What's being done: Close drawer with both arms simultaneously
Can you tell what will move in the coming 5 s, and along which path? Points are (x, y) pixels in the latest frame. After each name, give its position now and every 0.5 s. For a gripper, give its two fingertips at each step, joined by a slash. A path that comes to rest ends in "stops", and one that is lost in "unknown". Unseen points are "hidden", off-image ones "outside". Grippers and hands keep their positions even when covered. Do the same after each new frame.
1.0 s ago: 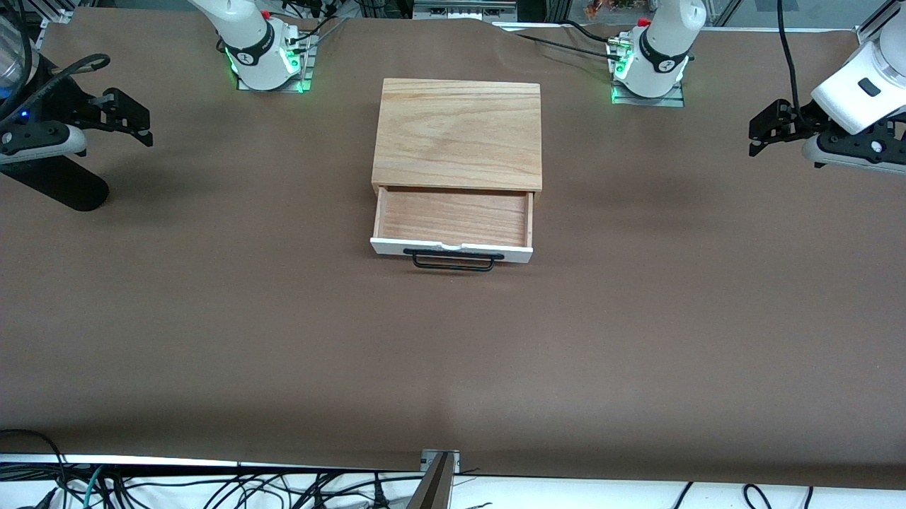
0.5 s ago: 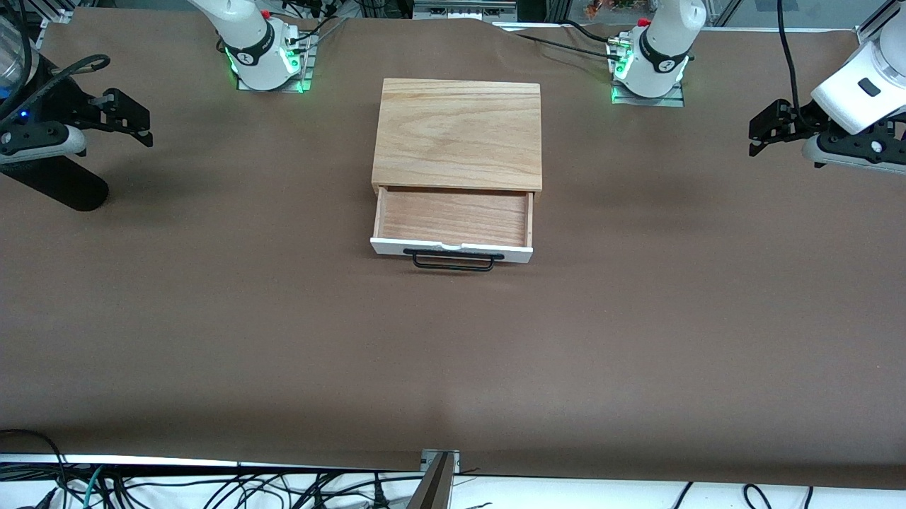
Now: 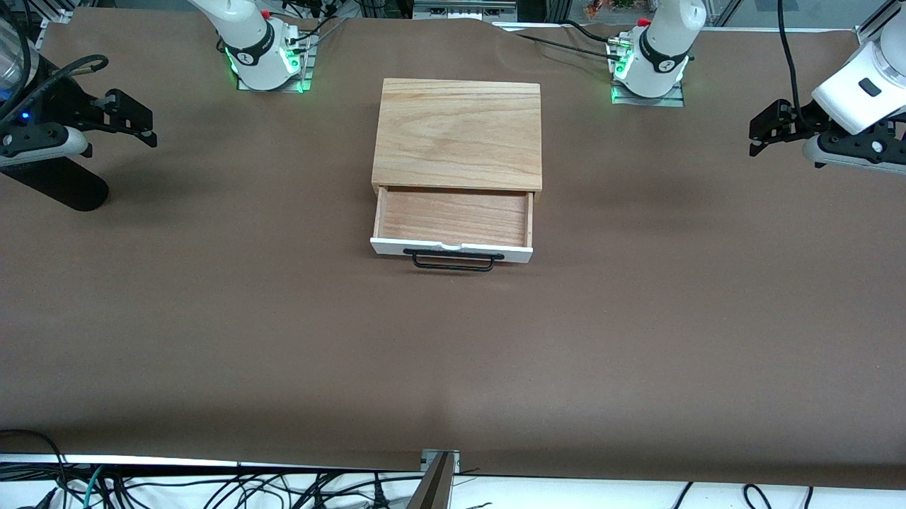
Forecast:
robot's left gripper: (753, 151)/(813, 161) (754, 151)/(814, 161) (755, 151)/(815, 161) (755, 151)/(815, 161) (748, 155)/(806, 165) (685, 171)/(732, 186) (597, 241)/(634, 256) (530, 260)/(565, 275) (506, 262)/(540, 275) (500, 260)/(533, 273) (499, 257)/(531, 270)
robot's right gripper: (93, 152)/(152, 142) (93, 152)/(152, 142) (94, 151)/(152, 142) (94, 152)/(153, 142) (95, 152)/(153, 142) (155, 167)/(203, 152) (282, 245)/(316, 234) (353, 288)/(381, 282) (404, 282)/(432, 273) (398, 277)/(423, 269) (394, 257)/(419, 250)

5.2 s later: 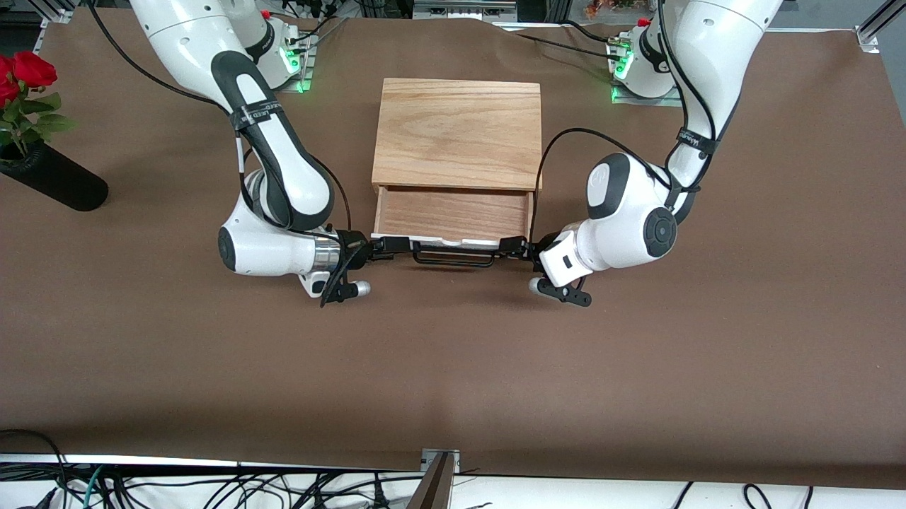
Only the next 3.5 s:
wooden drawer with white front: (454, 201) (456, 182) (457, 162) (457, 153) stops
robot's left gripper: (499, 254)/(532, 266) (499, 232)/(530, 245) (500, 205)/(531, 219) (502, 196)/(533, 210) (535, 212)/(569, 229) (642, 218)/(686, 242) (708, 193)/(765, 215) (755, 186)/(820, 202)
robot's right gripper: (394, 254)/(420, 246) (402, 237)/(427, 229) (400, 214)/(426, 205) (399, 206)/(425, 196) (329, 240)/(357, 229) (224, 238)/(261, 223) (122, 188)/(178, 176) (90, 182)/(149, 173)

